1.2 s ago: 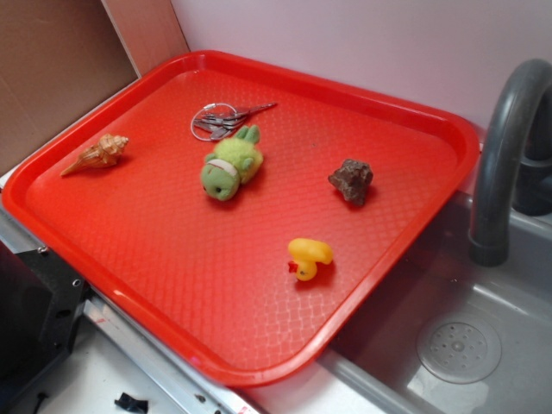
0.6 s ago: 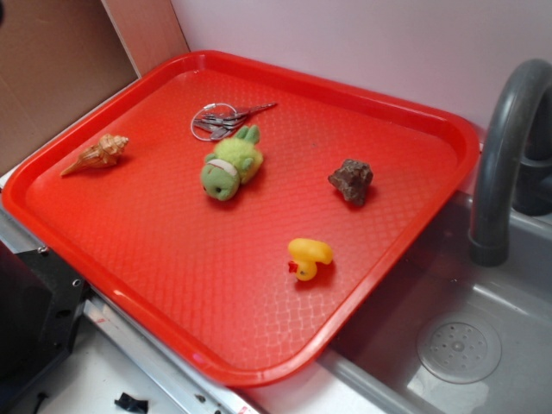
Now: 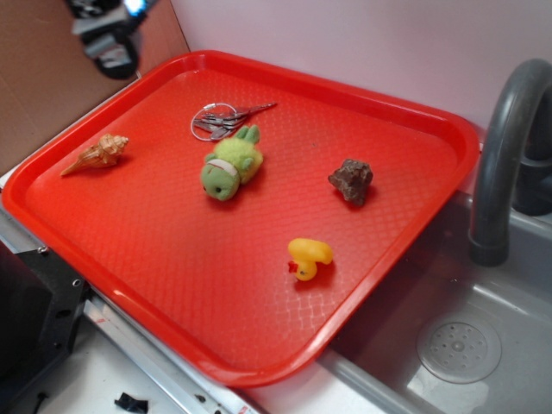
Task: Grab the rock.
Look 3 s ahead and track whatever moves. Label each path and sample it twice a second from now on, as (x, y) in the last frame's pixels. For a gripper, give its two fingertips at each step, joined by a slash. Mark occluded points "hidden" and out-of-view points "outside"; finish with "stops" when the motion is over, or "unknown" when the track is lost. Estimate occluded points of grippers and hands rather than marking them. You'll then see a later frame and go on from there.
robot's right gripper: (142, 12)/(141, 53) (281, 43)/(253, 87) (343, 99)/(306, 137) (377, 155)/(340, 189) (387, 167)/(351, 199) (381, 173)/(355, 198) (299, 74)/(297, 100)

